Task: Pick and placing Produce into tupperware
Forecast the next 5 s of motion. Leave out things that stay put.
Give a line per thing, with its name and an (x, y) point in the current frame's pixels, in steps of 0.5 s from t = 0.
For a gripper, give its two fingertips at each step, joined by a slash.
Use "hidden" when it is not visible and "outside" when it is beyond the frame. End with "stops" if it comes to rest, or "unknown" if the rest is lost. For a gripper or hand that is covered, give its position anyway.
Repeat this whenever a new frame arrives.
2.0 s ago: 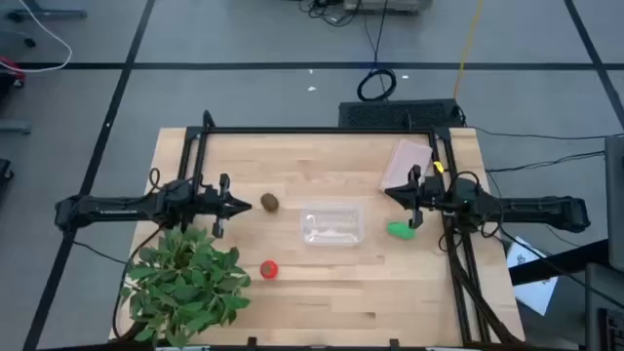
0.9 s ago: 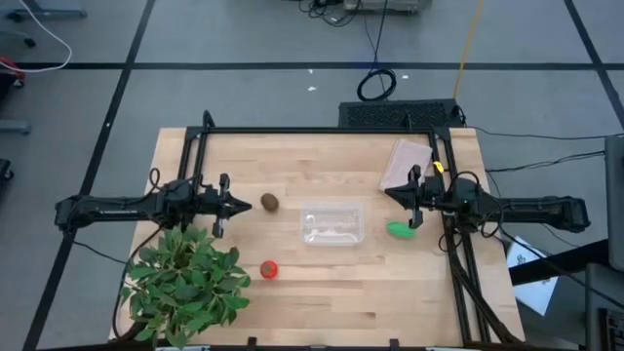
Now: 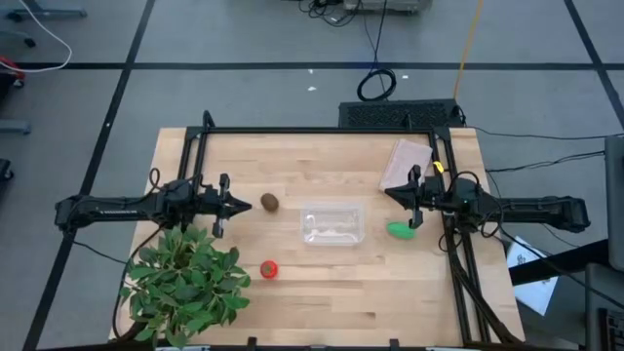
robot's left gripper: (252, 207)/(252, 208) (252, 207)/(252, 208) (252, 207)/(252, 208) (252, 207)/(252, 208) (251, 204)/(251, 205) (250, 190)/(251, 192) (252, 201)/(252, 203) (251, 199)/(251, 201) (250, 193)/(250, 195) (250, 188)/(250, 190) (258, 183)/(259, 184)

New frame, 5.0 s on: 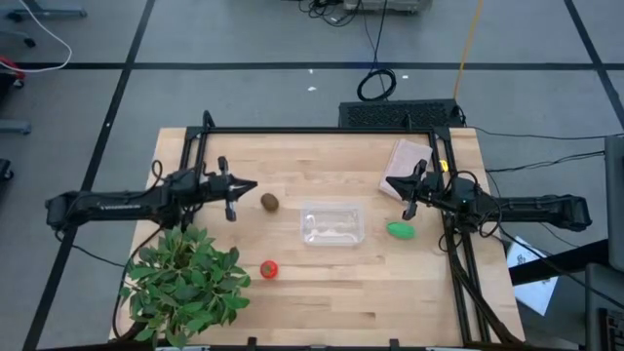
robot's left gripper: (258, 183)/(259, 184) (269, 178)/(270, 180) (280, 180)/(279, 182) (289, 176)/(289, 177) (291, 173)/(290, 175) (289, 164)/(289, 165) (283, 170)/(283, 171) (284, 175)/(284, 176) (287, 185)/(286, 186) (283, 188)/(282, 190) (272, 194)/(271, 196)

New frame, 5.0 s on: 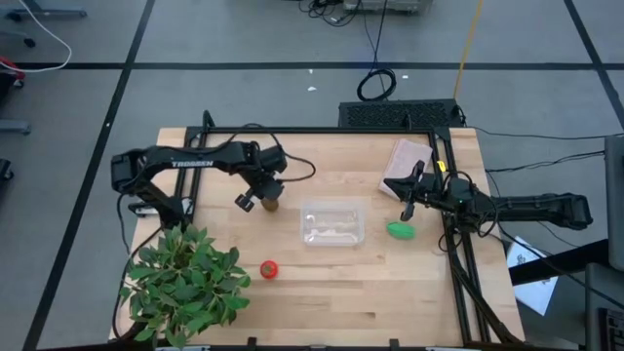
robot's left gripper: (272, 194)/(271, 196) (275, 194)/(274, 195) (275, 194)/(274, 195) (274, 193)/(273, 195) (277, 191)/(270, 200) (278, 190)/(269, 204) (277, 196)/(267, 209) stops

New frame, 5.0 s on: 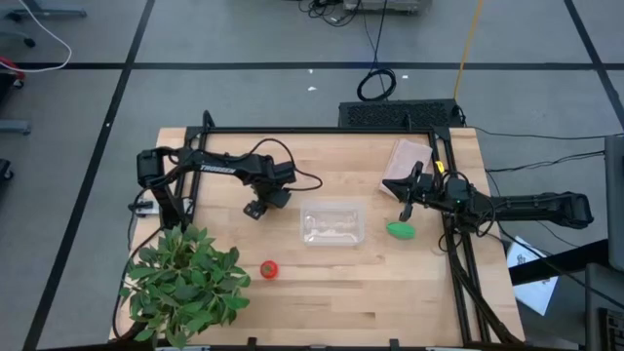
brown kiwi: (269, 202) (269, 202) (270, 200) (275, 196) (279, 191) hidden hidden hidden hidden hidden hidden
robot's left gripper: (277, 195)/(267, 209) (277, 195)/(268, 209) (274, 195)/(266, 207) (277, 190)/(269, 202) (282, 185)/(274, 197) (282, 185)/(275, 197) (288, 179)/(279, 193) (285, 167)/(277, 182) (282, 162)/(275, 177) (286, 163)/(279, 178) (297, 171)/(291, 186)

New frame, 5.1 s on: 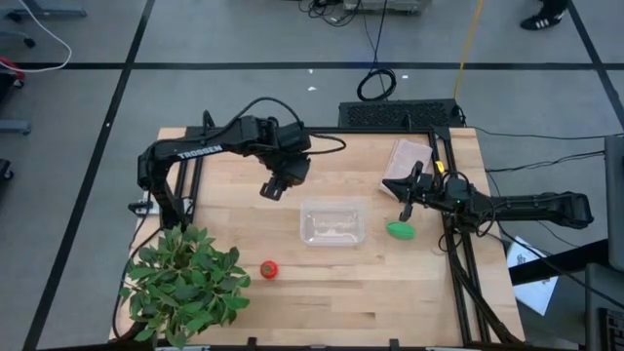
brown kiwi: hidden hidden hidden (335, 207) (334, 211) (330, 215) (328, 217) (328, 216) (327, 215) stops
robot's left gripper: (300, 170)/(293, 186) (321, 170)/(314, 185) (337, 185)/(329, 200) (340, 198)/(332, 212) (338, 204)/(330, 218) (332, 213)/(324, 225) (329, 213)/(321, 226) (330, 211)/(322, 224) (329, 210)/(322, 223) (325, 212)/(318, 224) (326, 213)/(316, 223)

